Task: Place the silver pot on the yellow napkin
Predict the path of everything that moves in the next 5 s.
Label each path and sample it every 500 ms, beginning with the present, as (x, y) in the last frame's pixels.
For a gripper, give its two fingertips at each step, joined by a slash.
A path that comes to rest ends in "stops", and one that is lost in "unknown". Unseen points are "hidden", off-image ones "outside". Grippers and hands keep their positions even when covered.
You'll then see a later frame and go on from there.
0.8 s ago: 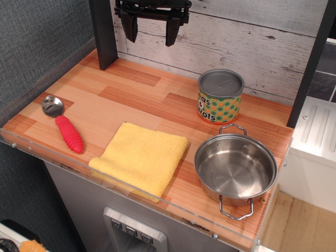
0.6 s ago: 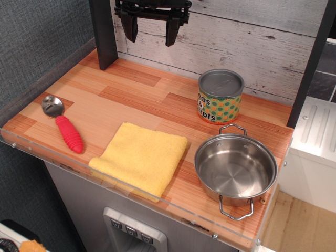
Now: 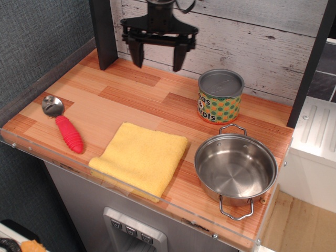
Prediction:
silver pot: (236, 171) (236, 171) (236, 171) (236, 171) (236, 171) (236, 171) (233, 163) (208, 143) (172, 137) (148, 139) (139, 142)
black robot gripper: (139, 67)/(176, 71) (154, 82)/(197, 87) (173, 122)/(218, 129) (181, 156)/(225, 165) (180, 175)/(218, 184) (186, 180)/(208, 184) (188, 169)/(198, 168) (164, 154)/(174, 153) (130, 154)/(140, 152) (107, 158)/(119, 154) (101, 161)/(112, 157)

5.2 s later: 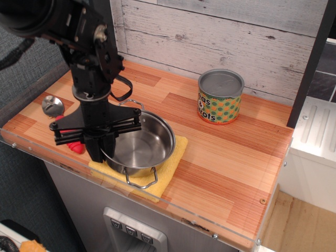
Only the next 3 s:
silver pot: (136, 143) (139, 148) (139, 150) stops
black robot gripper: (99, 162)/(110, 158) (103, 168)/(112, 163) (98, 161)/(119, 156) (90, 139)/(131, 135) (99, 102)/(144, 101) (110, 77)/(154, 77) (121, 52)/(163, 53)

